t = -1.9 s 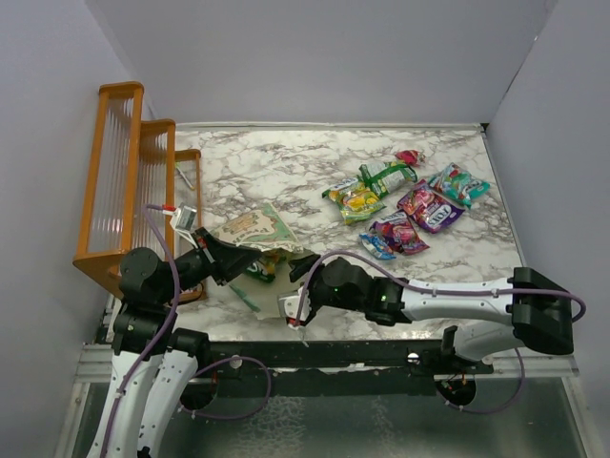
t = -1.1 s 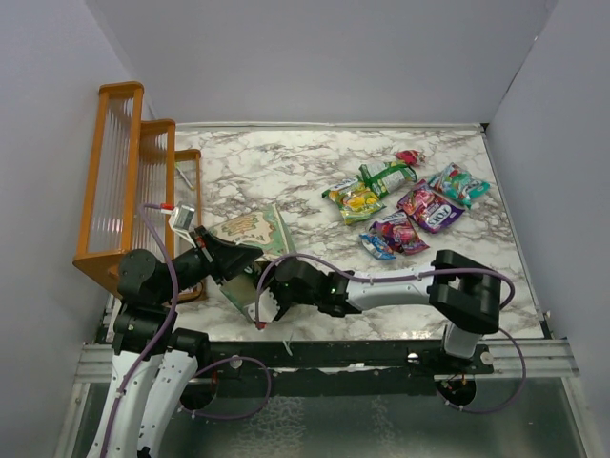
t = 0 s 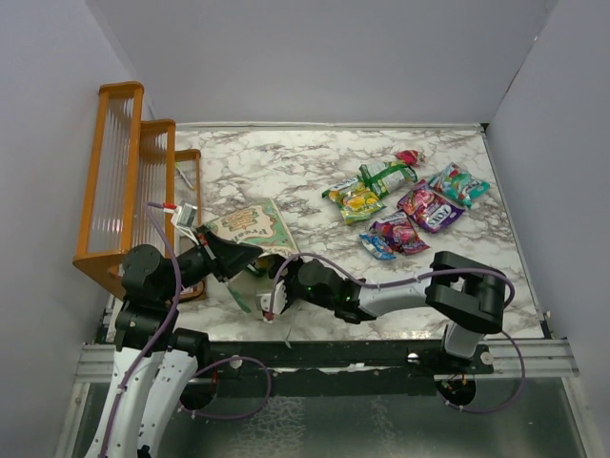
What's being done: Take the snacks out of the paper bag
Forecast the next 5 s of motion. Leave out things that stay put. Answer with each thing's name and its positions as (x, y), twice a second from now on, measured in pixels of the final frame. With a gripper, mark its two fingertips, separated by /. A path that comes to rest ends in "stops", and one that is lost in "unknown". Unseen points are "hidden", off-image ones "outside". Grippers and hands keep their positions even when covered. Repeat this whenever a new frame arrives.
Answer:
green printed paper bag: (253, 254) (252, 254) (254, 258) (252, 257) (250, 254) (247, 242) (253, 248) (252, 257) (251, 254) (244, 244) (242, 245)
green and yellow snack packet: (259, 266) (256, 264) (256, 266) hidden hidden hidden hidden (254, 275) (263, 283) (285, 280) (316, 246)
robot's left gripper: (261, 247)/(261, 247) (263, 243)/(263, 243) (263, 242)/(263, 242) (264, 244)/(264, 244) (264, 244)/(264, 244) (264, 246)/(264, 246) (263, 250)/(263, 250) (262, 248)/(262, 248) (254, 243)/(254, 243) (243, 240)/(243, 240) (239, 241)/(239, 241)
robot's right gripper: (275, 276)/(272, 254) (261, 271)/(259, 252) (256, 291)/(251, 270) (259, 279)/(252, 260) (256, 266)/(248, 248) (254, 250)/(250, 241) (254, 248)/(254, 247) (264, 275)/(264, 274) (272, 277)/(272, 275) (307, 275)/(307, 273) (328, 232)/(329, 231)

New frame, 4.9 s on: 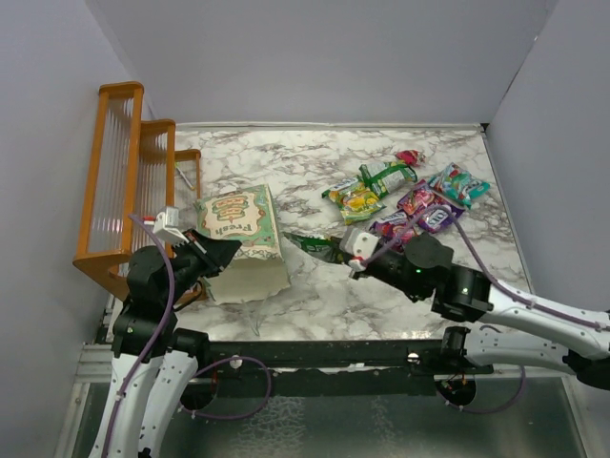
green printed paper bag: (242, 244) (243, 248) (251, 262) (262, 261) (270, 262) (269, 264) (299, 237) (302, 256) (294, 258) stops
green and yellow snack packet: (316, 246) hidden (329, 224) (328, 221) stops
robot's left gripper: (240, 241)/(240, 241) (240, 240)/(240, 240) (248, 221)/(248, 221) (255, 205)/(255, 205) (258, 181)/(258, 181) (275, 174)/(275, 174) (300, 171)/(300, 171) (266, 234)/(266, 234) (244, 245)/(251, 239) (223, 248)/(242, 231) (154, 203)/(180, 190)
robot's right gripper: (329, 239)/(329, 237) (332, 219)/(332, 218) (311, 214)/(315, 208) (314, 192)/(346, 173) (352, 176)/(391, 164) (358, 177)/(398, 168) (359, 179)/(398, 170) (357, 182)/(396, 172) (358, 190)/(396, 178) (367, 189)/(406, 177) (421, 164)/(462, 152)

